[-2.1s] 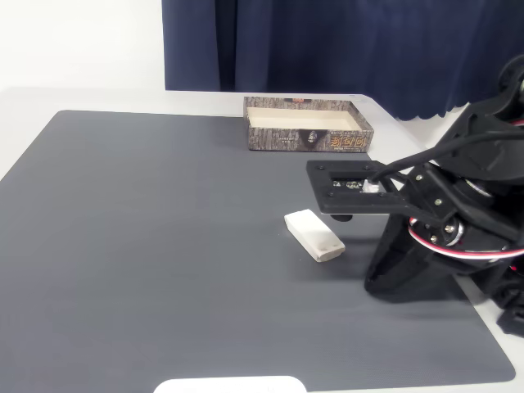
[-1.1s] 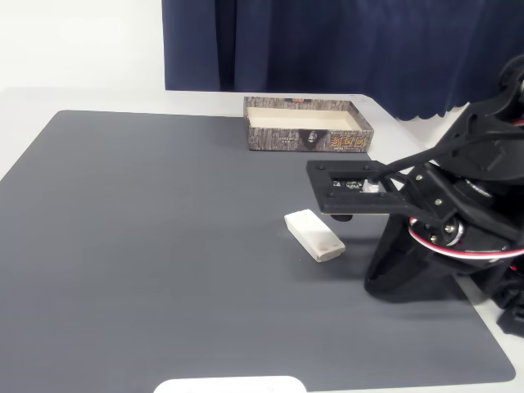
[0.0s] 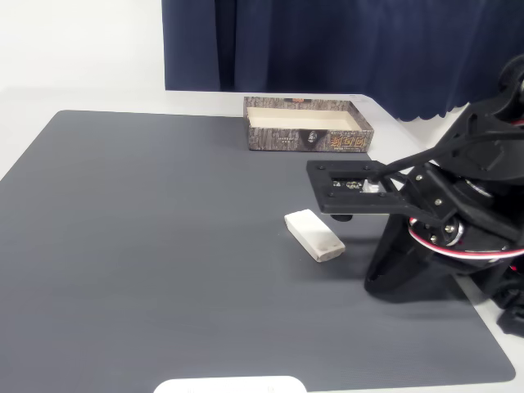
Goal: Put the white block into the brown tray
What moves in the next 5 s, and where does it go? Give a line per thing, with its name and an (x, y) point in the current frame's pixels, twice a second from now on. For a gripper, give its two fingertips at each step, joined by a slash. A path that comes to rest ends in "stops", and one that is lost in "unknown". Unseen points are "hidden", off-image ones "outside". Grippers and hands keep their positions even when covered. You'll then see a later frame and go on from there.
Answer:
gripper: (381, 289)/(381, 289) (381, 289)/(381, 289) (381, 289)/(381, 289) (381, 290)/(381, 290) (407, 268)/(407, 268) (430, 247)/(430, 247) (377, 233)/(377, 233) (343, 223)/(343, 223) (332, 218)/(332, 218) (327, 215)/(327, 215) (343, 221)/(343, 221)

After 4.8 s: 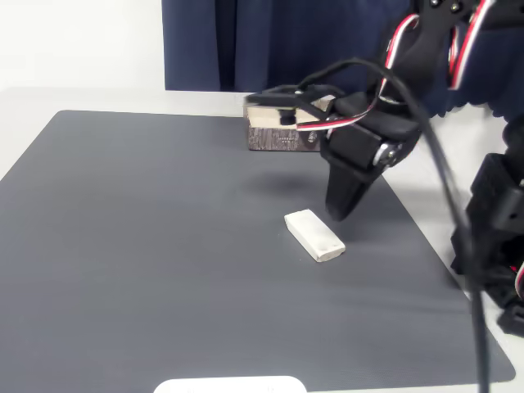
gripper: (335, 217)/(335, 217) (343, 219)/(343, 219) (338, 217)/(321, 221) (349, 219)/(316, 226) (364, 221)/(311, 232) (354, 225)/(305, 242) (336, 226)/(289, 244) (337, 228)/(294, 246) (329, 228)/(294, 244) (328, 231)/(298, 245) (324, 232)/(302, 243)

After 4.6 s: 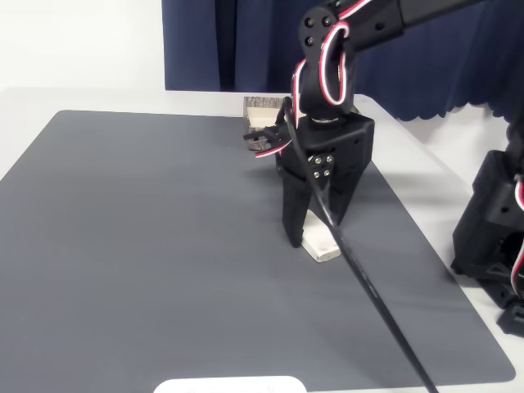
white block: (314, 235) (314, 235) (314, 235) (314, 235) (315, 235) (314, 230) (307, 189) (307, 126) (302, 102) (298, 101) (299, 99)
gripper: (327, 232)/(298, 246) (323, 232)/(302, 243) (322, 232)/(305, 241) (324, 234)/(306, 243) (324, 234)/(309, 242) (325, 232)/(310, 240) (308, 193)/(292, 198) (312, 126)/(299, 129) (307, 104)/(295, 106) (304, 102)/(294, 104) (303, 99)/(298, 104)

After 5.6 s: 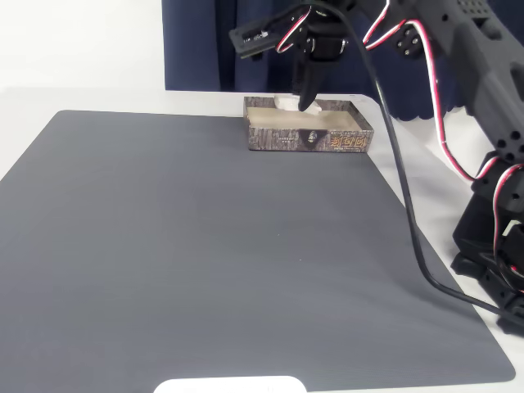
white block: (297, 105) (302, 124) (298, 121) (292, 127) stops
gripper: (296, 101)/(301, 109) (301, 120)/(305, 127) (296, 117)/(300, 125) (291, 113)/(302, 131) (296, 119)/(296, 120) (314, 137)/(314, 137) (378, 218)/(378, 218) (382, 270)/(382, 270) (380, 287)/(381, 287) (392, 296)/(392, 296) (392, 296)/(392, 296)

